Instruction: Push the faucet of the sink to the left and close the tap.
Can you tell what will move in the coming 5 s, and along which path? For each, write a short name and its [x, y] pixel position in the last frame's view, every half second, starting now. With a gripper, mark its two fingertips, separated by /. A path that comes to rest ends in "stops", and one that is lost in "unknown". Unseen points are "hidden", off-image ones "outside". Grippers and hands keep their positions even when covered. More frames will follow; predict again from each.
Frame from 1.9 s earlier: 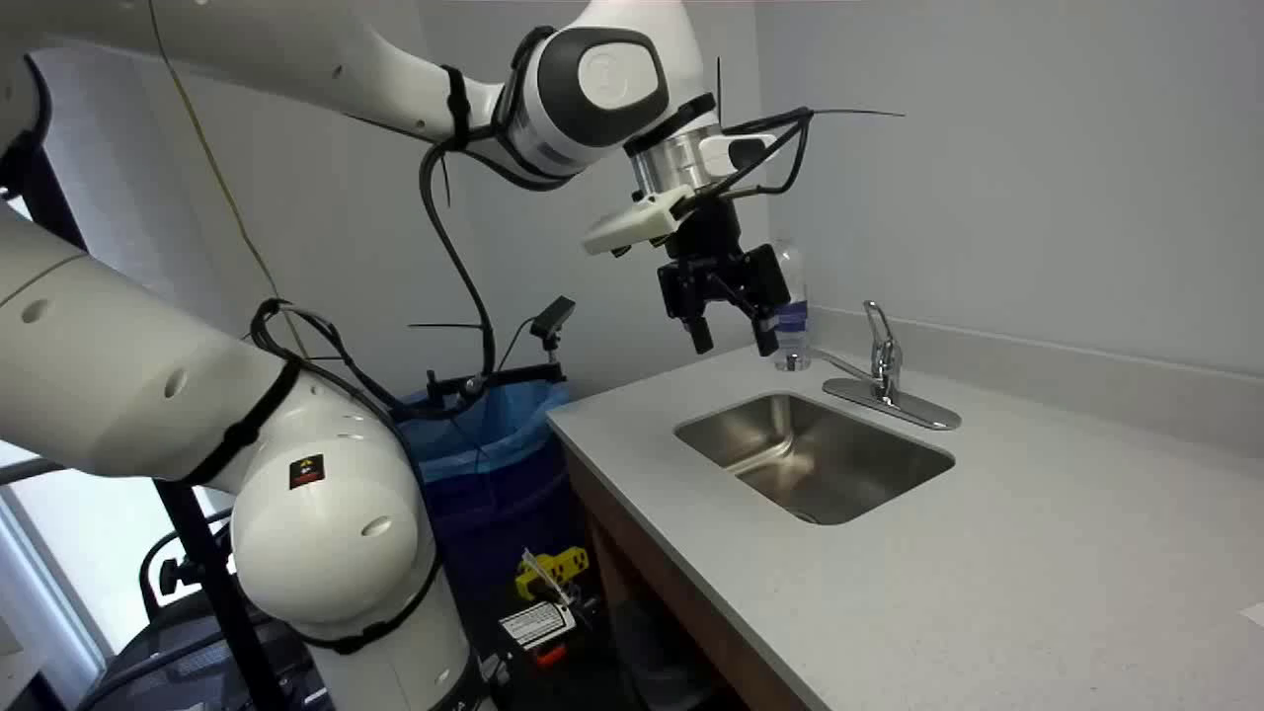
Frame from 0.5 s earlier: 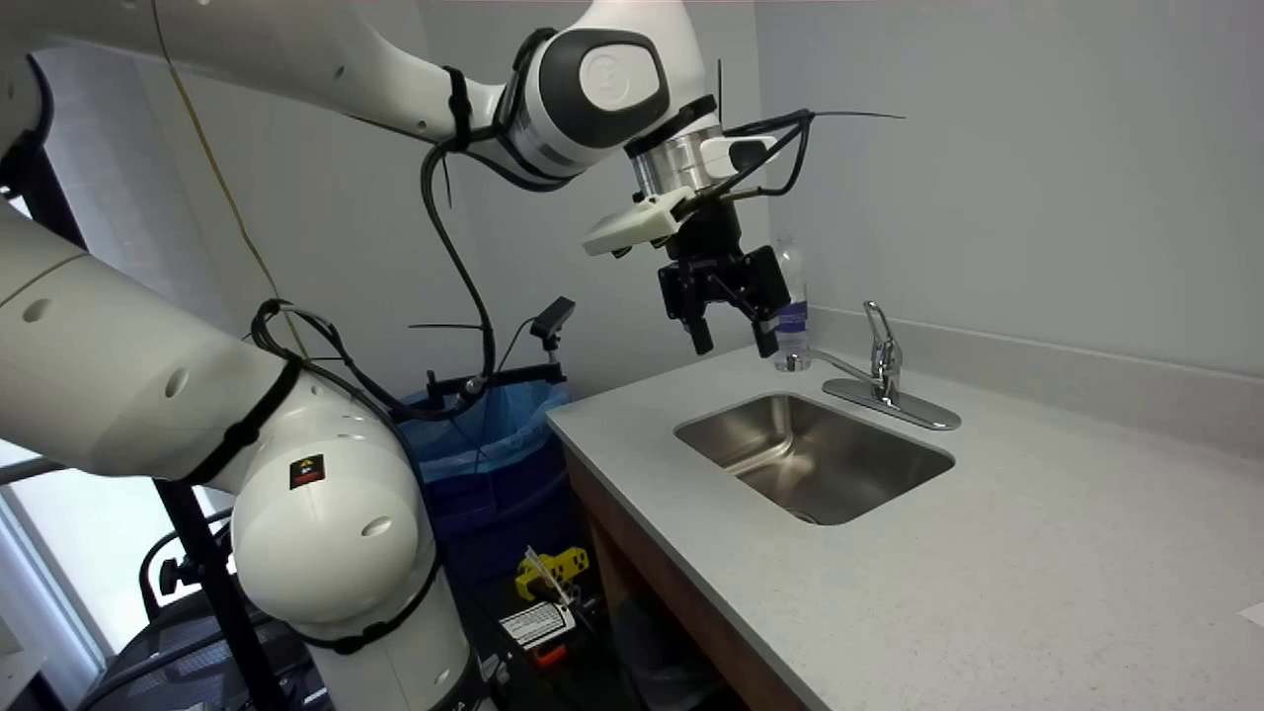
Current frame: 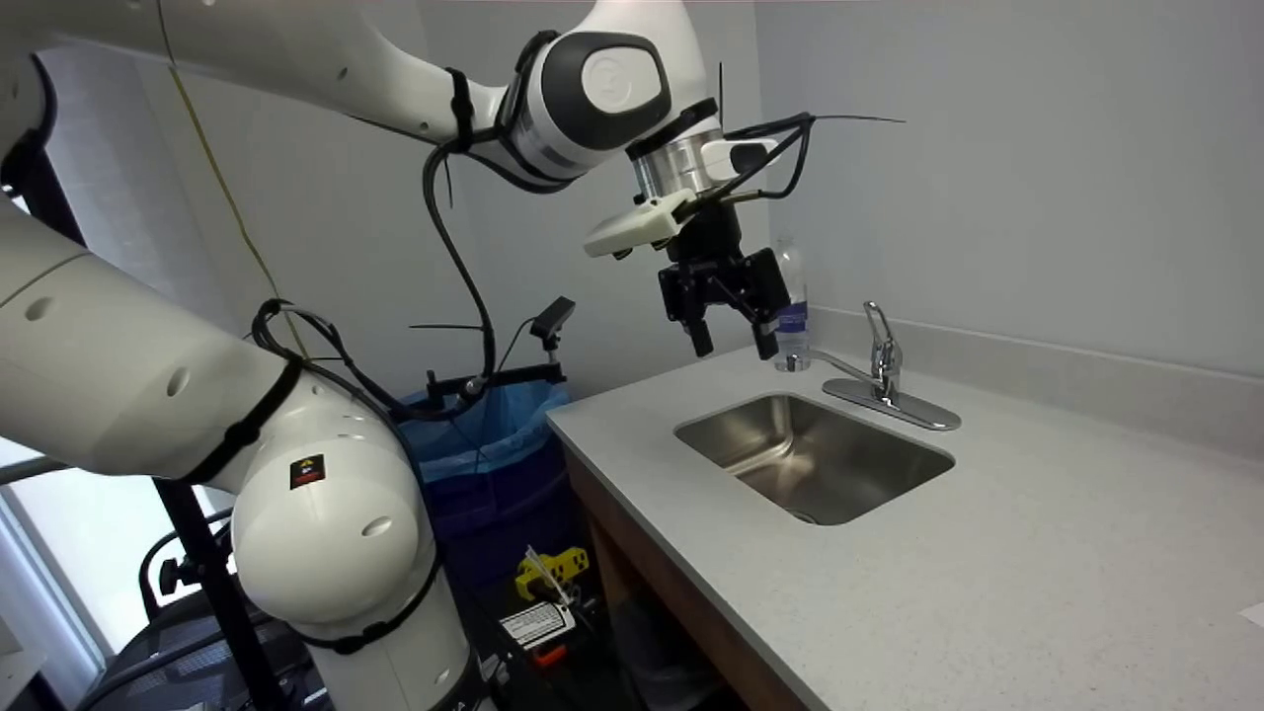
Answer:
gripper: [769, 354]/[710, 353] [786, 346]/[727, 346] [828, 322]/[768, 324] [858, 300]/[797, 303] [860, 299]/[800, 302] [858, 312]/[798, 314] [865, 340]/[807, 338] [876, 349]/[819, 346] [875, 360]/[819, 356] stops

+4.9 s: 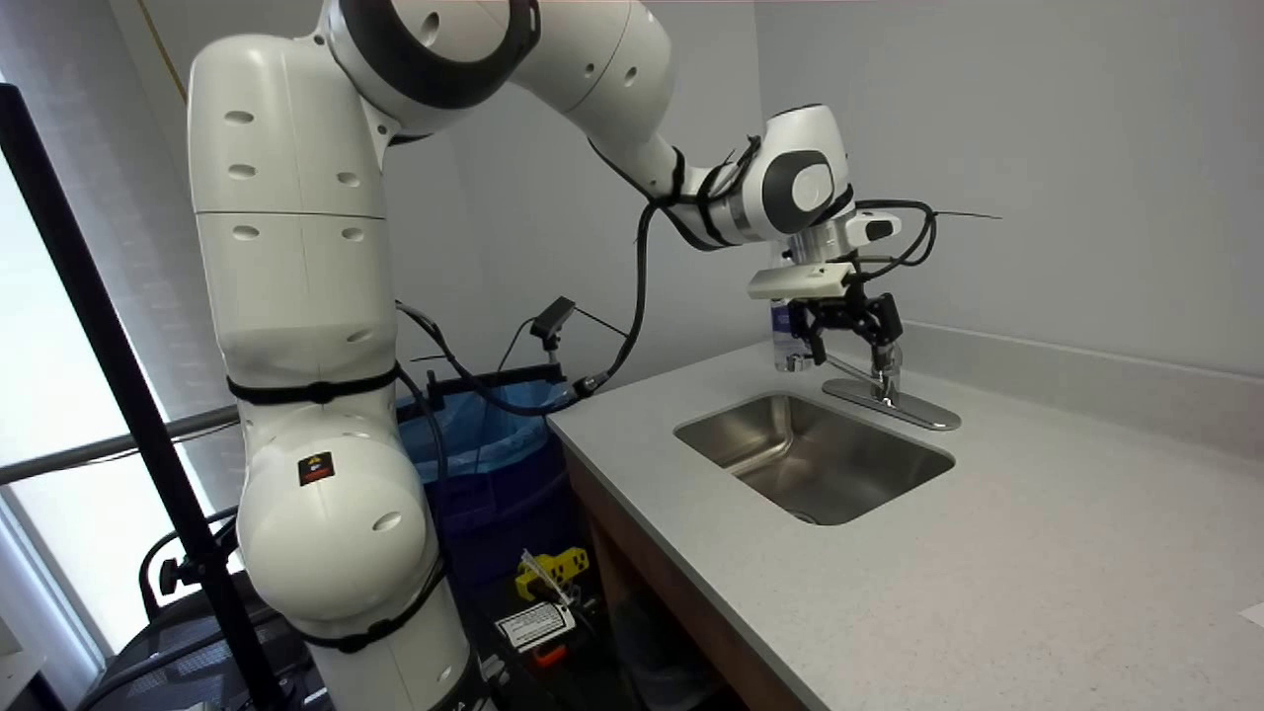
gripper: [879, 367]/[823, 363] [875, 369]/[819, 364] [854, 361]/[801, 358] [833, 348]/[784, 347] [827, 338]/[779, 338] [829, 333]/[783, 332] [835, 326]/[790, 327] [841, 320]/[797, 323] [869, 288]/[826, 295] [881, 284]/[837, 292] [889, 293]/[844, 300]

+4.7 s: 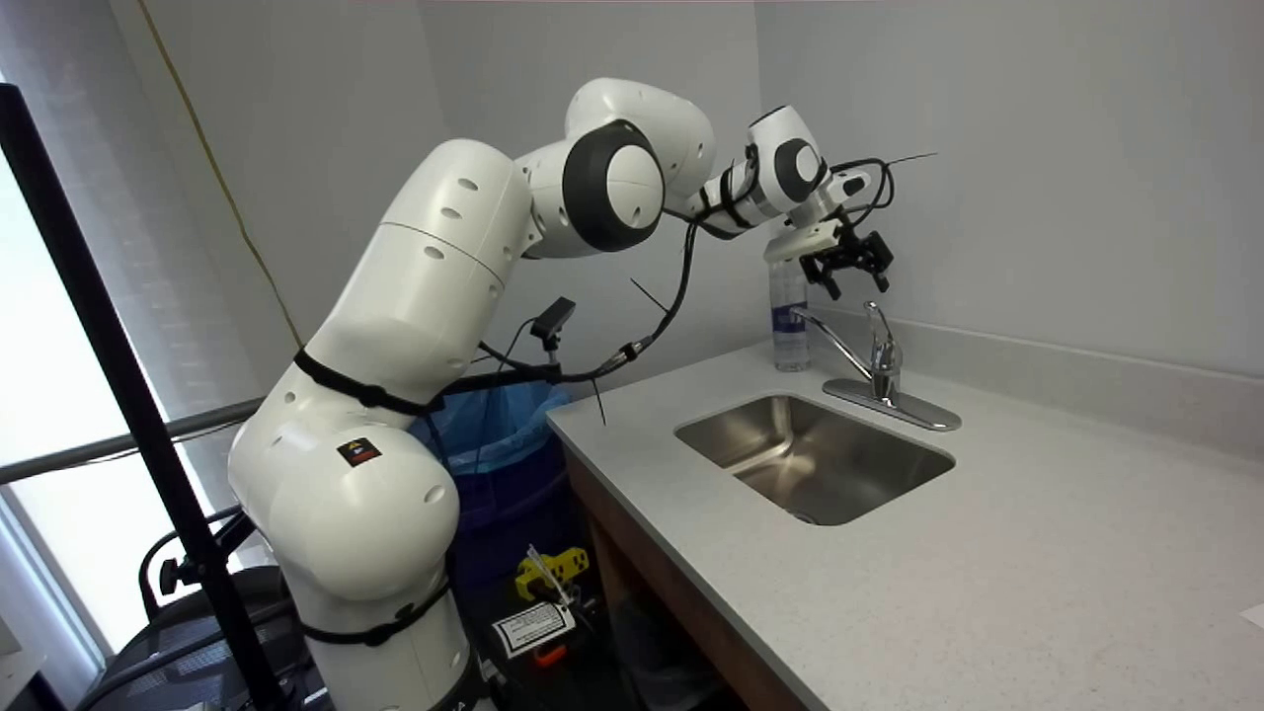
gripper: [884, 288]/[840, 296] [890, 302]/[845, 308] [876, 321]/[832, 324] [864, 333]/[820, 335] [859, 336]/[814, 337] [863, 335]/[817, 335] [878, 291]/[830, 293] [851, 272]/[803, 275] [832, 279]/[784, 280] [824, 280]/[775, 282] [816, 280]/[766, 281]

